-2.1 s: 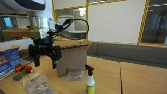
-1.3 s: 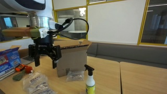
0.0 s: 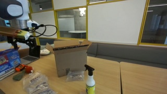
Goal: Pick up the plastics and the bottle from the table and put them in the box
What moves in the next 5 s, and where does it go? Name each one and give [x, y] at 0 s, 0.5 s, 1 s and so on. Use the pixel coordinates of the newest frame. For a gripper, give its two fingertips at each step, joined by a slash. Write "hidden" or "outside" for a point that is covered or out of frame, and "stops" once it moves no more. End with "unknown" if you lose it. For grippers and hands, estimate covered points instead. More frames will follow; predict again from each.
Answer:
large strip of plastic air pillows: [39, 86] [39, 86] [39, 86] [39, 86] [39, 86] [39, 86] [39, 86] [40, 87] [40, 87] [39, 85] [48, 74]
gripper: [31, 51]/[17, 49] [22, 65]/[8, 64] [24, 79]/[12, 79] [24, 91]/[17, 88] [29, 91]/[26, 85] outside/[32, 88] outside/[34, 91] outside/[35, 90] outside/[36, 91] [38, 92]/[37, 90] [46, 85]/[46, 84]

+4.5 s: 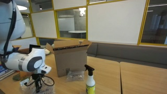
large strip of plastic air pillows: [39, 86] [48, 75] [57, 63] [65, 51] [66, 31] [69, 29] [69, 40] [70, 48] [70, 52] hidden hidden
gripper: [38, 92]/[37, 91] [46, 85]/[45, 85] [59, 72]/[58, 72] [65, 50]/[64, 50] [68, 29]/[67, 29] [70, 30]/[70, 30] [71, 39]/[71, 39] [73, 48]/[71, 48] [77, 47]/[71, 47] [81, 40]/[73, 41] [83, 35]/[74, 37]

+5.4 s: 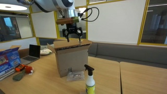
small plastic air pillow: [76, 76] [76, 76] [76, 76] [76, 76] [76, 76] [76, 76] [76, 76] [75, 76] [75, 75] [75, 75] [78, 73]
gripper: [80, 41]/[69, 42] [71, 56]/[61, 55] [66, 69]/[56, 67] [69, 77]/[59, 75] [75, 84]/[66, 81] [78, 81]/[72, 77] [79, 80]/[74, 74] [79, 79]/[75, 73] [77, 81]/[74, 74] [76, 80]/[75, 76] [79, 76]/[78, 74]

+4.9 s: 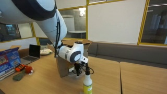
small plastic air pillow: [76, 74] [86, 70] [89, 58] [88, 42] [85, 30] [77, 27] [72, 35] [70, 42] hidden hidden hidden
gripper: [78, 76]/[77, 75] [87, 71]/[86, 70] [90, 60]/[89, 59] [89, 43]/[88, 43] [87, 28]/[86, 27] [78, 27]/[77, 27] [72, 36]/[71, 35] [72, 44]/[69, 43] [74, 45]/[68, 42] [82, 38]/[75, 38] [89, 26]/[80, 29]

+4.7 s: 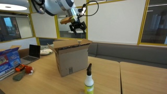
small plastic air pillow: [83, 93] [83, 93] [83, 93] [83, 93] [83, 93] [83, 93] hidden hidden hidden hidden [103, 93]
gripper: [85, 34]/[77, 35] [90, 24]/[80, 28] [85, 35]/[73, 37] [74, 59]/[62, 57] [71, 82]/[57, 78] outside/[64, 91] outside outside outside outside outside

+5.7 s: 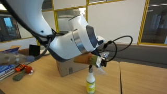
small plastic air pillow: [101, 64] [84, 38] [71, 29] hidden hidden hidden hidden hidden hidden hidden hidden
gripper: [101, 68]/[99, 68] [86, 39]/[85, 39] [73, 32]/[72, 32] [70, 38]/[69, 38] [69, 47]/[68, 46] [72, 47]/[67, 46] [77, 42]/[70, 41] [86, 34]/[78, 35] [90, 37]/[81, 39] [90, 52]/[80, 53] [92, 65]/[81, 64]

